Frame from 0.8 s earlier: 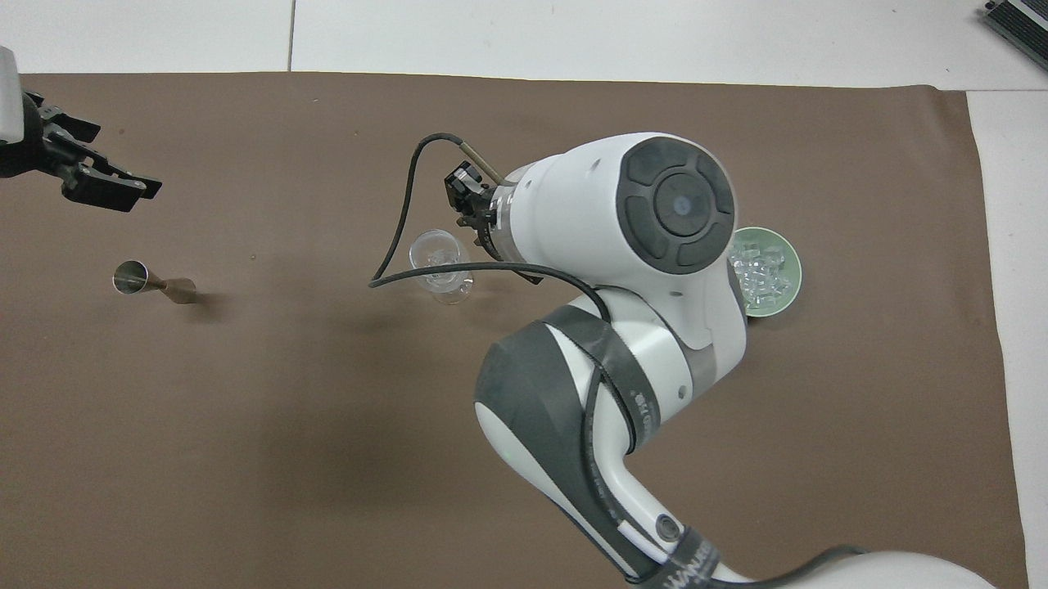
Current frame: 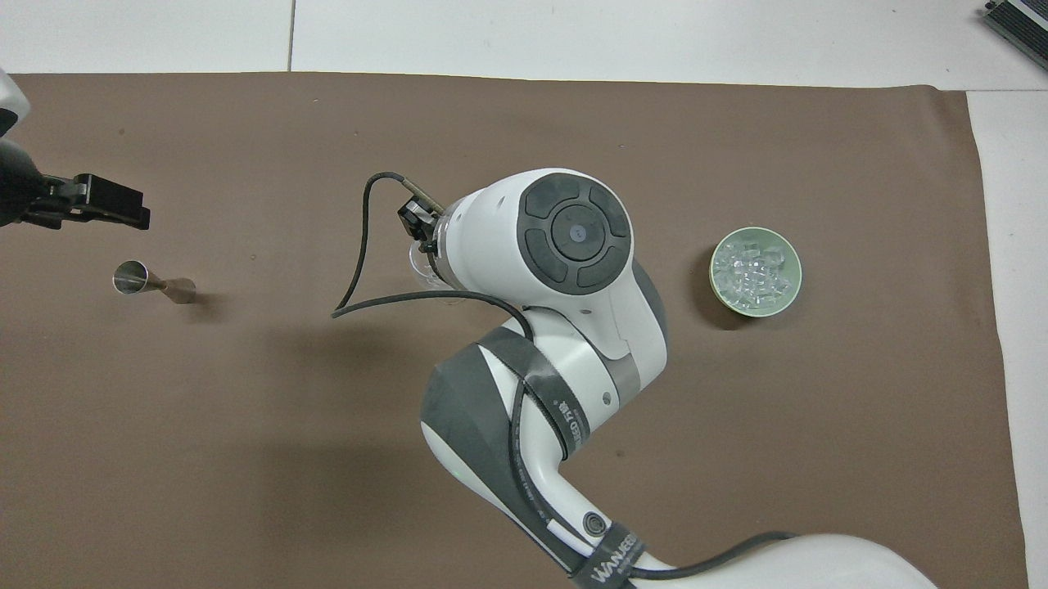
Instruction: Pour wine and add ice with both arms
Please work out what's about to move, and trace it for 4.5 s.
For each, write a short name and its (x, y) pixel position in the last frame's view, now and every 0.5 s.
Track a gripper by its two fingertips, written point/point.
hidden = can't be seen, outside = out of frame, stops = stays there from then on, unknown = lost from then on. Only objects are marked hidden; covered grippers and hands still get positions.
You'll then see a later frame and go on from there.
robot's left gripper: (143, 217)/(59, 217) (113, 221)/(28, 225) (113, 222)/(27, 225) (114, 222)/(28, 224) (117, 225)/(30, 226) (114, 226)/(25, 226) stops
robot's right gripper: (448, 257)/(434, 244) (446, 252)/(433, 239) (437, 258)/(424, 245) (448, 267)/(415, 234) (453, 255)/(416, 217) (584, 221)/(528, 158) (797, 271)/(725, 218) (954, 264)/(866, 239) (1011, 261)/(916, 250) (1004, 254)/(908, 245)

